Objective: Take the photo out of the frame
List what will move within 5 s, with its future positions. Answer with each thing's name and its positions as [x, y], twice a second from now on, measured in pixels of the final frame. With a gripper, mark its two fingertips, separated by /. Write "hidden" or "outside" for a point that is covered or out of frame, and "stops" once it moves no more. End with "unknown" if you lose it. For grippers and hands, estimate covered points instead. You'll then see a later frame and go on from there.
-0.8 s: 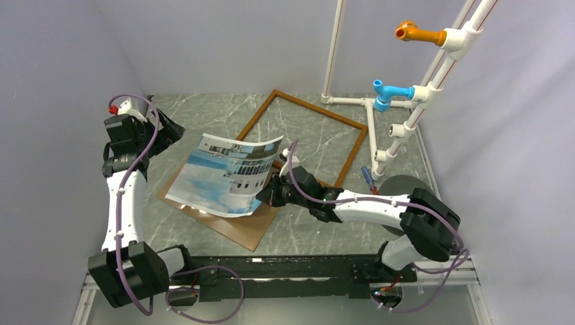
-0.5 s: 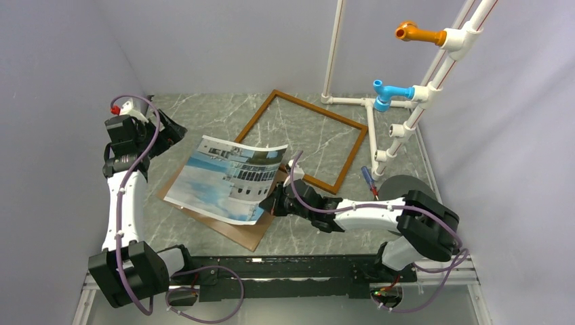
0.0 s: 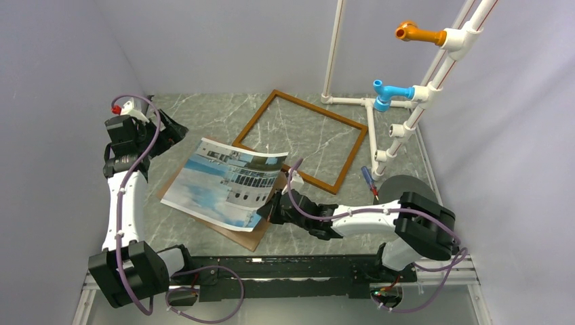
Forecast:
robot's left gripper: [166, 142]/[186, 129] [167, 142]/[186, 130] [167, 143]/[187, 130] [168, 143]/[187, 130] [168, 143]/[187, 130] [169, 143]/[188, 131] [172, 144]/[191, 132] [172, 144]/[192, 132] [172, 144]/[192, 132] [173, 144]/[193, 133] [191, 136]/[213, 133]
robot's right gripper: [258, 211]/[258, 211] [259, 214]/[259, 214] [259, 211]/[259, 211] [260, 215]/[261, 215] [260, 219]/[264, 221] [255, 224]/[268, 227] [255, 229]/[275, 226] [250, 237]/[260, 236] [243, 246]/[250, 244] [244, 227]/[263, 220] [293, 191]/[318, 184]

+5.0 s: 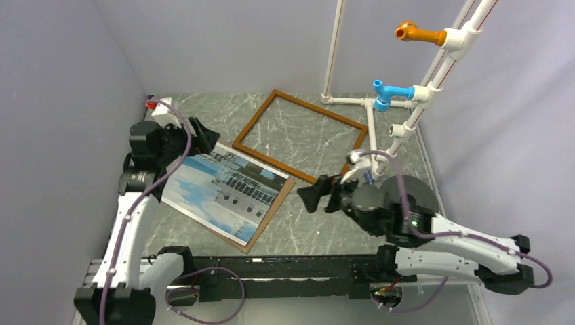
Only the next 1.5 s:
robot's left gripper: [195, 136]/[218, 134] [191, 158]/[214, 167] [166, 169]/[192, 178] [170, 170]/[196, 177]
robot's right gripper: [299, 188]/[324, 182] [360, 177]/[379, 175] [384, 176]/[398, 173] [387, 176]/[401, 175]

